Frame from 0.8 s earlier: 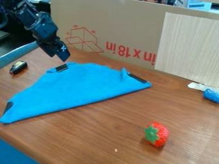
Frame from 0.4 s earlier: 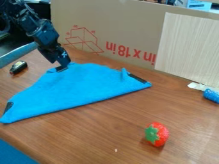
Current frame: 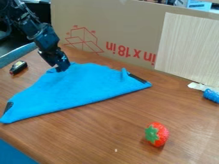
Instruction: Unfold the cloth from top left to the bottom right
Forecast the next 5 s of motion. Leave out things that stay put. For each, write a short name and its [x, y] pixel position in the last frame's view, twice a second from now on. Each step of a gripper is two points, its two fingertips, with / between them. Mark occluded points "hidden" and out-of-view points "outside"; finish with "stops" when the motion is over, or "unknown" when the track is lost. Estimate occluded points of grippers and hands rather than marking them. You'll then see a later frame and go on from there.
blue cloth: [73, 89] [73, 89] [73, 89] [73, 89] [73, 89] [74, 89] [74, 90] [74, 91] [73, 92] [73, 99] [75, 107]
black robot gripper: [67, 70]/[53, 65] [67, 71]/[55, 68] [66, 70]/[59, 70] [65, 70]/[62, 70] [67, 69]/[64, 70] [67, 71]/[64, 71] [65, 73]/[63, 73] [60, 84]/[61, 82] [60, 110]/[62, 107] [66, 128]/[69, 125] [77, 137]/[79, 134]

